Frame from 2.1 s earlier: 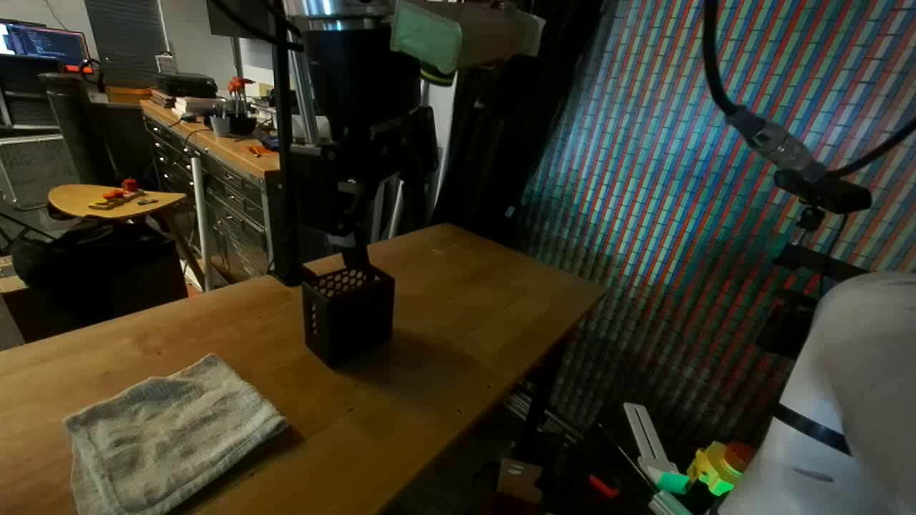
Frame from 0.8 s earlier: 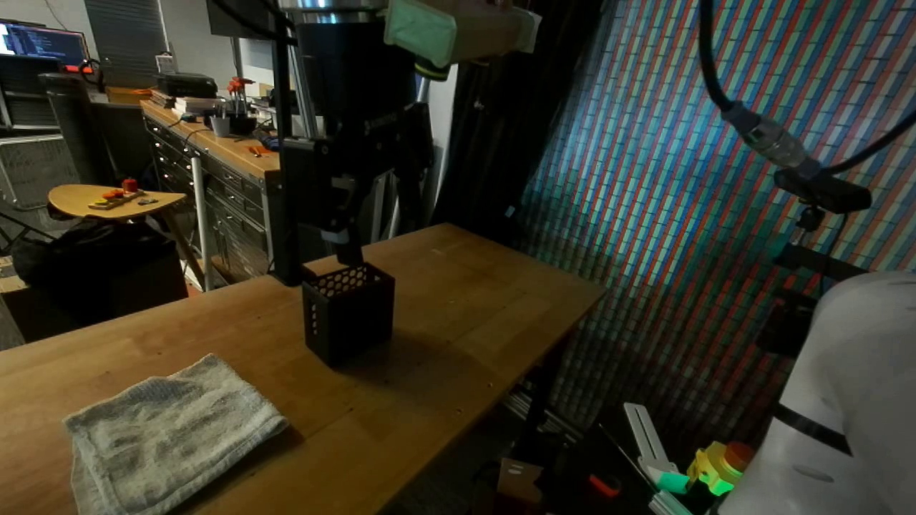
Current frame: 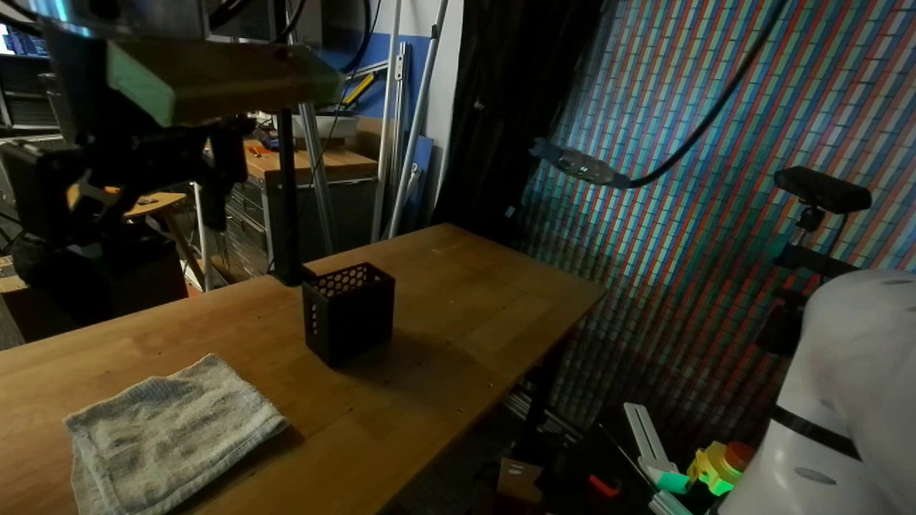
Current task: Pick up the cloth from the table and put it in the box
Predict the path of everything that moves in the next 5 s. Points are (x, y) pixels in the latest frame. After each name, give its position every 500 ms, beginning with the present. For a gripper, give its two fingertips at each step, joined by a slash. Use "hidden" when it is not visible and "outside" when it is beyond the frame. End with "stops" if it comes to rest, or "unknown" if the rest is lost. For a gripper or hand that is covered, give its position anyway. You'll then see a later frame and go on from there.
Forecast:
light grey cloth: (167, 435) (167, 435) (167, 435) (167, 435) (167, 435) (167, 438) (159, 446) (142, 457) (182, 390) (237, 303) (290, 278)
gripper: (212, 225)/(118, 268) (154, 227)/(64, 271) (148, 280)/(73, 323) (151, 345)/(84, 391) (157, 380)/(105, 431) (183, 400)/(147, 449) (157, 432)/(129, 469) (124, 449)/(117, 456) (126, 390)/(119, 395) (208, 276)/(202, 279) (297, 215)/(292, 218)

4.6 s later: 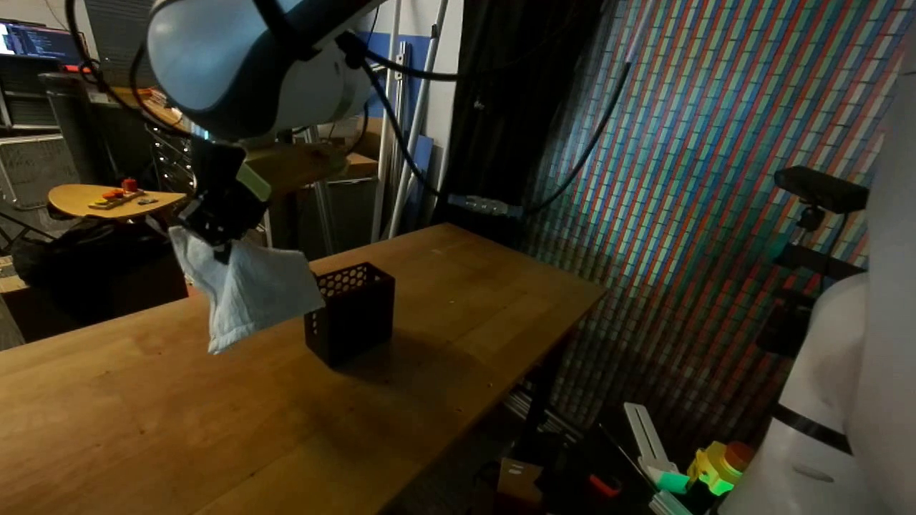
light grey cloth: (248, 286) (301, 275) (353, 265) (360, 275) (353, 290) (341, 297) (323, 305) (319, 305) stops
black perforated box: (348, 313) (348, 313) (348, 313) (348, 313) (348, 313) (334, 325) (316, 338) (312, 336) stops
gripper: (231, 256)/(225, 259) (308, 215)/(303, 217) (349, 235)/(344, 238) (360, 249)/(356, 251) (347, 284)/(343, 287) (328, 309)/(323, 312) (310, 332)/(305, 334) (311, 321)/(304, 325) (320, 264)/(289, 281) (311, 263)/(301, 269) (303, 274)/(303, 275)

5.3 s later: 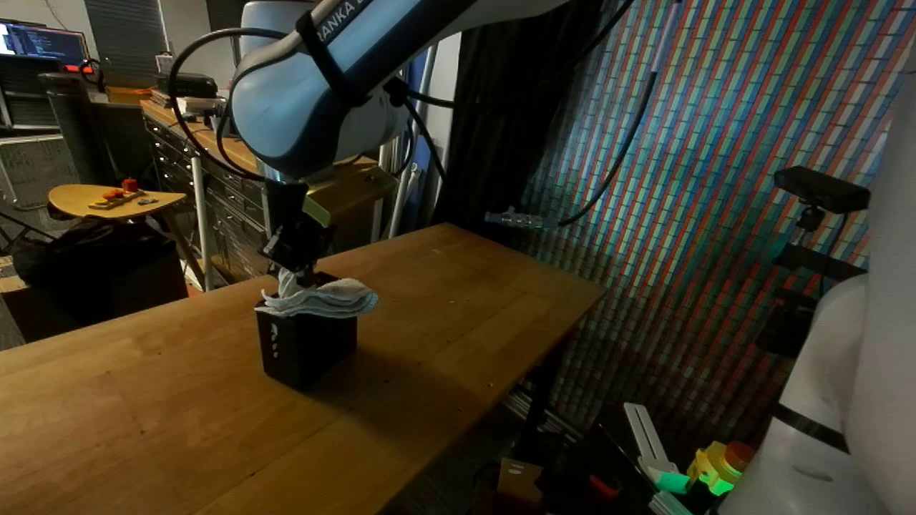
light grey cloth: (315, 300) (315, 302) (302, 304) (290, 306) (282, 306) (277, 305) stops
black perforated box: (306, 332) (306, 332) (298, 336) (288, 338) (281, 339) (275, 339) stops
gripper: (306, 284)/(306, 284) (316, 292)/(316, 293) (304, 326)/(304, 327) (285, 340)/(285, 340) (279, 337)/(279, 337) (268, 284)/(268, 284) (269, 242)/(268, 242) (291, 274)/(291, 274) (309, 310)/(305, 310) (317, 304)/(294, 306) (337, 285)/(278, 288)

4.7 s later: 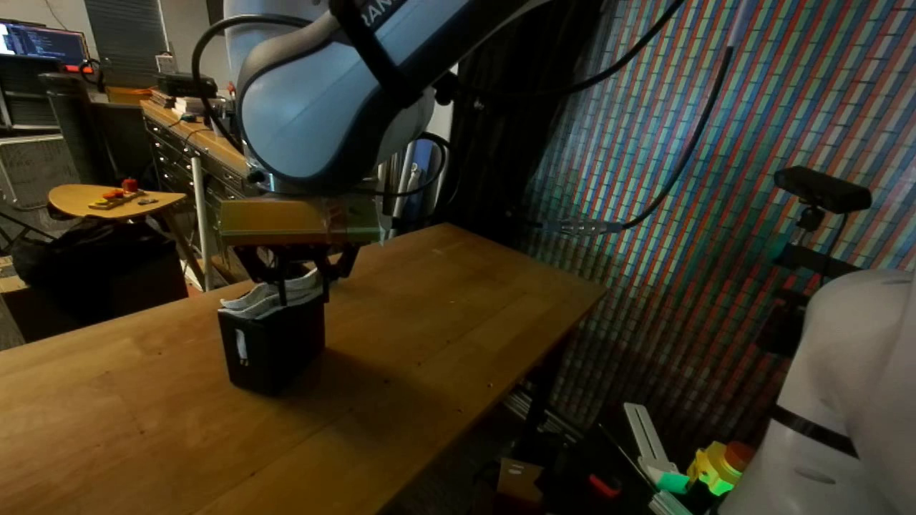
light grey cloth: (272, 306) (273, 305) (273, 305) (273, 305) (271, 304) (266, 302) (255, 299) (246, 298) (242, 297) (241, 303) (243, 311)
black perforated box: (272, 339) (272, 339) (272, 339) (272, 339) (270, 337) (267, 334) (262, 333) (254, 336) (250, 338) (247, 344) (249, 348)
gripper: (324, 297)/(287, 300) (343, 278)/(279, 280) (337, 268)/(277, 265) (325, 280)/(265, 277) (315, 286)/(272, 284) (285, 286)/(278, 286) (234, 283)/(231, 284) (226, 293)/(223, 295) (230, 273)/(228, 274) (218, 295)/(215, 297) (225, 309)/(223, 310)

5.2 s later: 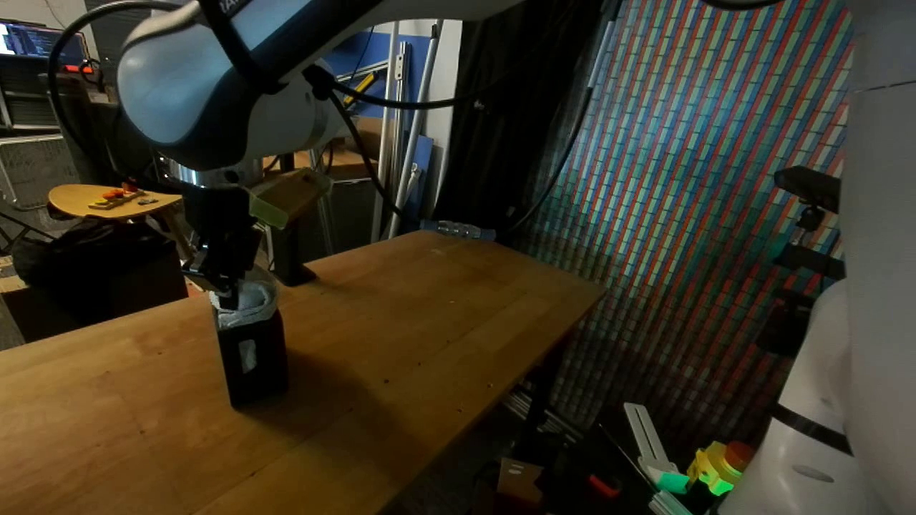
light grey cloth: (245, 312) (247, 313) (234, 321) (211, 333) (181, 349) (177, 348) (172, 348) stops
black perforated box: (250, 348) (252, 348) (239, 352) (216, 361) (186, 374) (182, 376) (177, 378) stops
gripper: (234, 304)/(232, 306) (245, 301)/(244, 303) (235, 326)/(233, 328) (198, 350)/(196, 352) (162, 359)/(159, 361) (166, 356)/(149, 369) (183, 337)/(152, 362) (183, 295)/(139, 327) (180, 291)/(145, 319) (197, 286)/(189, 294) (185, 300)/(185, 300)

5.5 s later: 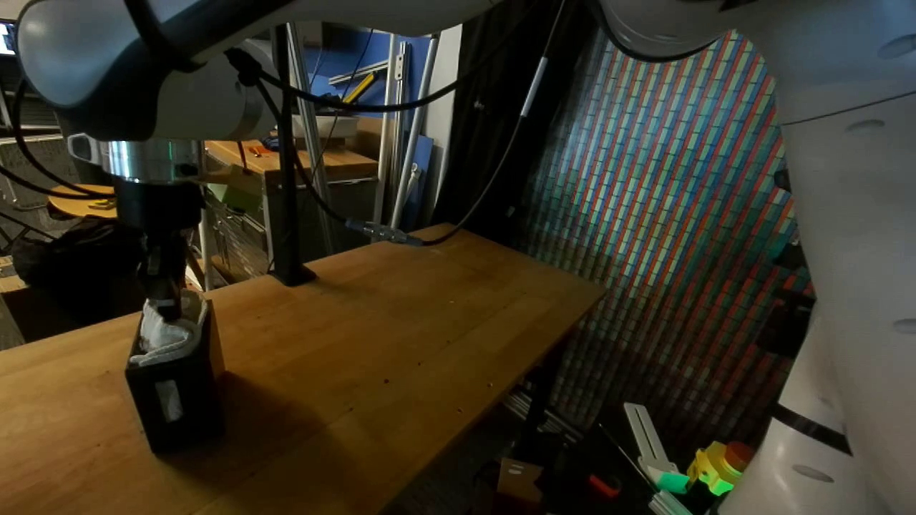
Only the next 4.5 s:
light grey cloth: (170, 343) (170, 354) (170, 366) (171, 379) (172, 392) (168, 396) (164, 394) (162, 386) stops
gripper: (173, 317)/(173, 317) (177, 344)/(177, 344) (179, 366)/(179, 367) (181, 384)/(181, 384) (184, 408)/(184, 408) (181, 413)/(181, 413) (175, 404)/(174, 405) (166, 370)/(158, 379) (160, 367)/(159, 368) (169, 344)/(168, 344)

